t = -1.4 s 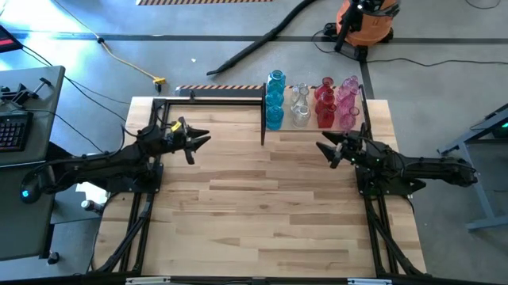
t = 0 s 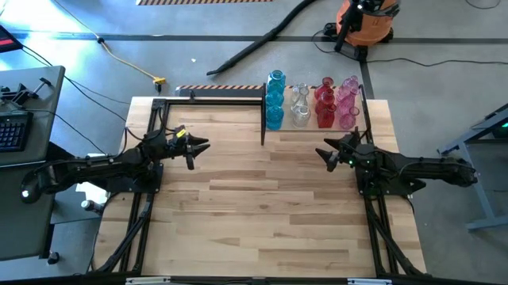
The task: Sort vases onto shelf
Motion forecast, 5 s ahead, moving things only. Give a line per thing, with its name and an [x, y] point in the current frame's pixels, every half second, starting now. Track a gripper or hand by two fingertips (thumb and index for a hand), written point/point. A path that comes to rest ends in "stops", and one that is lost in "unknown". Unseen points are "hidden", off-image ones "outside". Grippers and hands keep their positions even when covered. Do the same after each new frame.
gloved human hand: outside outside outside outside outside outside outside [1, 207]/[12, 200] [10, 186]/[28, 177] [16, 184]/[33, 172] [16, 187]/[33, 172]
robot's left gripper: [209, 141]/[210, 145] [209, 141]/[210, 145] [203, 135]/[204, 139] [194, 136]/[194, 141] [192, 149]/[191, 155] stops

